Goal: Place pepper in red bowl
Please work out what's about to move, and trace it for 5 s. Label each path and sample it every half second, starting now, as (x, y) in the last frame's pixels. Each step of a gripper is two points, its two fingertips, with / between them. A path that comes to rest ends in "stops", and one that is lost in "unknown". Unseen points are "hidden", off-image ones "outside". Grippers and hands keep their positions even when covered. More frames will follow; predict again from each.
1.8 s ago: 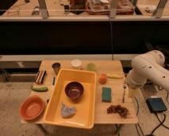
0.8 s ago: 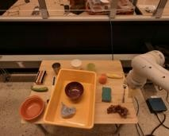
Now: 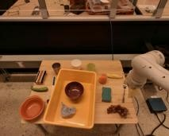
robot's right gripper: (129, 96)/(125, 80) (129, 96)/(125, 80) (122, 82)/(119, 66) (101, 67)/(98, 53) (91, 67)/(88, 53) (91, 67)/(87, 53) (79, 72)/(76, 58) (56, 79)/(56, 63) (38, 86)/(38, 71) (37, 88)/(37, 74) (38, 87)/(38, 74)

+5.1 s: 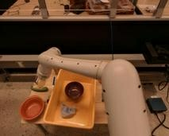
green pepper: (40, 89) (40, 89) (40, 89) (40, 89) (40, 89) (40, 89) (39, 90) (39, 90) (34, 87) (25, 95) (27, 99)
robot's right gripper: (38, 87)/(38, 74) (44, 92)/(43, 79) (43, 91)/(42, 79) (43, 93)/(43, 81) (43, 94)/(43, 83) (44, 94)/(45, 84) (44, 92)/(45, 85) (43, 92)/(44, 86) (40, 88)/(40, 81) (35, 96)/(33, 88) (35, 104)/(33, 96)

